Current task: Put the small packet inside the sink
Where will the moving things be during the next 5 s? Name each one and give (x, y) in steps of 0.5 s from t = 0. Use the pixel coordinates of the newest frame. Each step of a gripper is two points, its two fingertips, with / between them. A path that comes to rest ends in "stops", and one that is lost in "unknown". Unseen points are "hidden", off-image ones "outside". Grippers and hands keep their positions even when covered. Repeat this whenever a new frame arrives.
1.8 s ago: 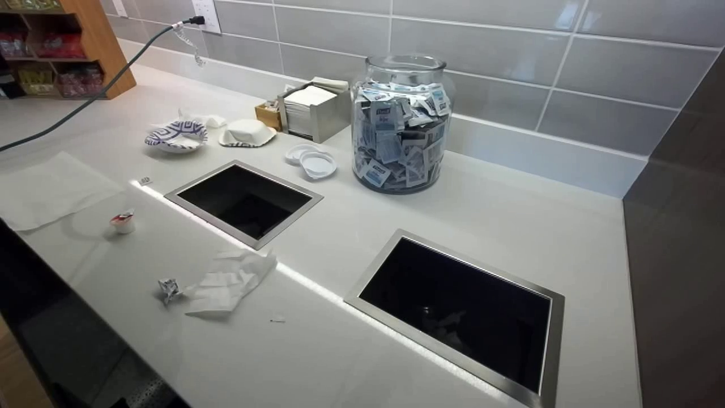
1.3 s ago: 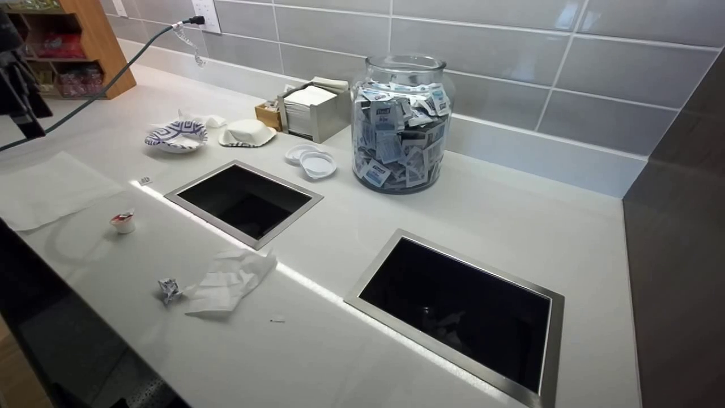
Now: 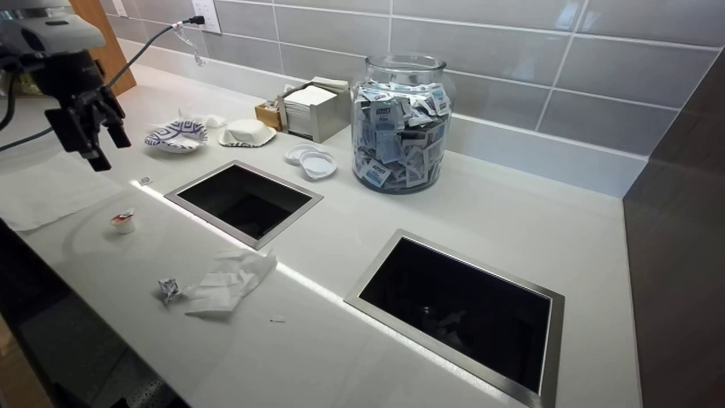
gripper: (106, 169)/(125, 148) (103, 193)/(126, 169) (104, 207)/(126, 181) (105, 208)/(127, 182) (106, 207)/(127, 182) (107, 219)/(134, 194) (116, 228)/(140, 202) (129, 225)/(147, 204) (125, 224)/(146, 198) (128, 225)/(143, 207) (131, 223)/(138, 216)

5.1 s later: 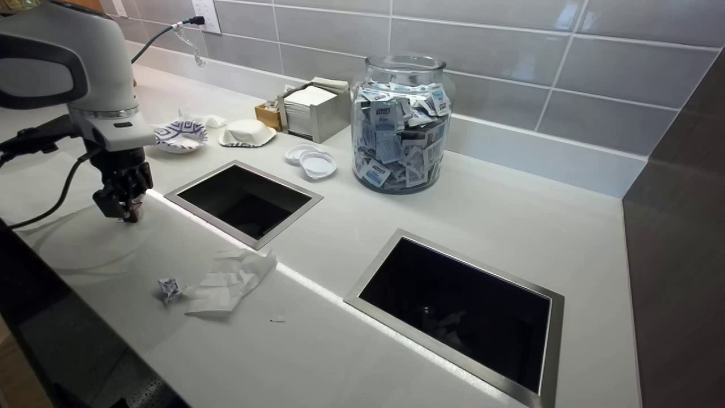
gripper: (132, 223)/(137, 217) (135, 222)/(135, 221) (134, 225)/(145, 213) (125, 226)/(148, 203) (128, 227)/(150, 205) (130, 228)/(150, 206) (137, 227)/(148, 209) (143, 225)/(146, 218) stops

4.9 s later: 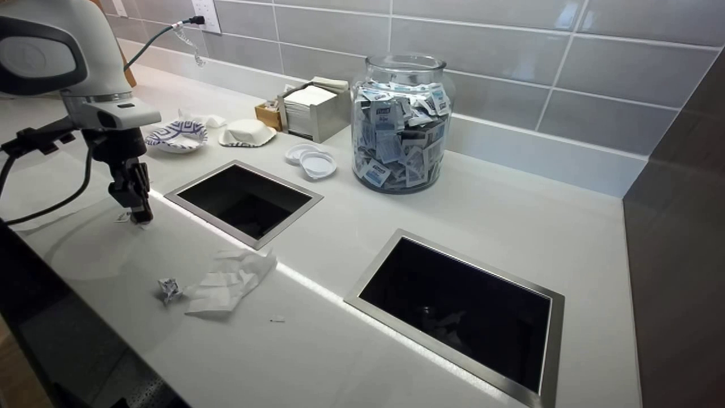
small white creamer cup with red lid: (141, 219) (141, 219) (141, 220) (141, 220) (141, 220) (142, 218) (144, 215) (149, 201) (164, 170) (184, 152) (203, 141)
gripper: (146, 220)/(147, 219) (147, 218)/(152, 207) (143, 211)/(151, 193) (139, 215)/(148, 196) (141, 219)/(150, 199) (150, 220)/(154, 210) (153, 217)/(153, 215) (157, 205)/(157, 204) (174, 168)/(174, 167) (191, 154)/(192, 152) (213, 139)/(214, 138)

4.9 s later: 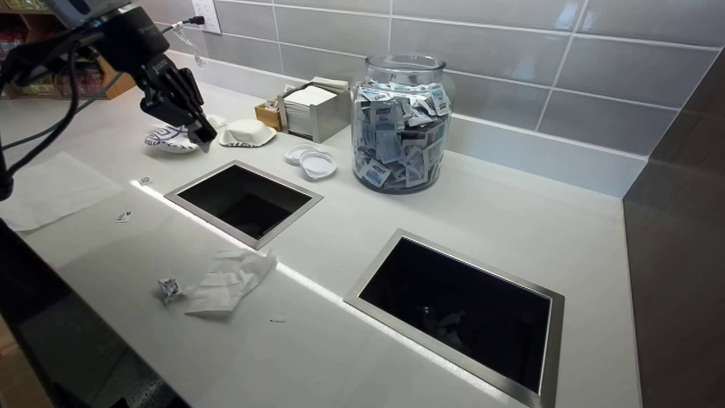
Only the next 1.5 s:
gripper: (211, 140)/(211, 139) (225, 142)/(226, 140) (227, 148)/(231, 134) (222, 142)/(227, 121)

